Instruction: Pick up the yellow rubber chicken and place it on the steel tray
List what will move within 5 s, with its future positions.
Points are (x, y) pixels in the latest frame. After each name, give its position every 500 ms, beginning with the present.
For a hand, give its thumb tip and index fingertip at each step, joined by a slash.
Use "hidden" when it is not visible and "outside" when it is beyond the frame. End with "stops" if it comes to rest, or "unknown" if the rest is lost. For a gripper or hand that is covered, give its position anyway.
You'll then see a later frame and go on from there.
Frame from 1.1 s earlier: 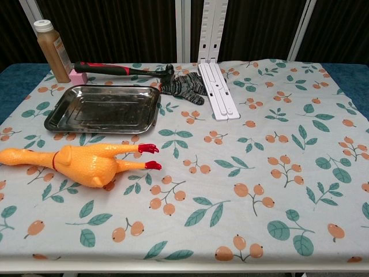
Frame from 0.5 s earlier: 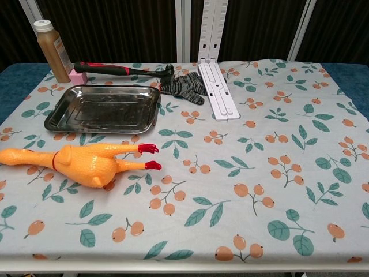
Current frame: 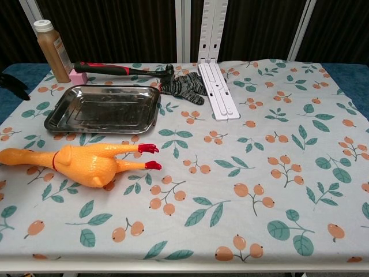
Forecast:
yellow rubber chicken: (82, 163) (82, 163) (82, 163) (85, 155) (92, 131) (112, 98) (138, 78) (145, 62) (149, 60) stops
left robot hand: (0, 144)/(29, 99) (30, 164)/(57, 129) (38, 169)/(56, 147) (39, 163)/(47, 150) (42, 148)/(44, 138) (56, 116)/(60, 103) (90, 92)/(92, 79) (95, 75)/(96, 62) (97, 72)/(100, 59) stops
right robot hand: outside outside outside outside outside outside (266, 87)/(230, 19) (202, 84)/(168, 20) (190, 84)/(160, 24) (187, 88)/(161, 31) (190, 88)/(162, 24)

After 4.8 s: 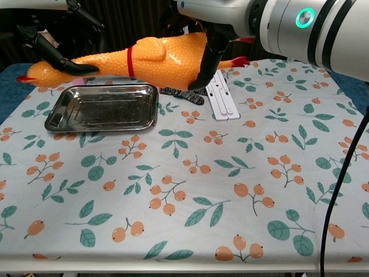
yellow rubber chicken: (150, 62) (148, 58) (149, 67) (148, 78) (143, 70) (118, 70) (108, 79) (103, 88) (96, 99) (93, 105) (93, 105)
left robot hand: (99, 69)/(101, 58) (99, 69)/(101, 58) (98, 71)/(101, 59) (99, 72)/(101, 61) (94, 73)/(95, 61) (73, 77)/(76, 67) (73, 85)/(74, 76) (72, 95)/(74, 78) (67, 103)/(76, 67) outside outside
right robot hand: (188, 88)/(162, 29) (193, 86)/(162, 17) (185, 92)/(157, 32) (181, 106)/(154, 51) (192, 91)/(161, 26) (237, 63)/(224, 4) (296, 53)/(314, 8) (328, 54)/(359, 13) (343, 56)/(366, 18) outside outside

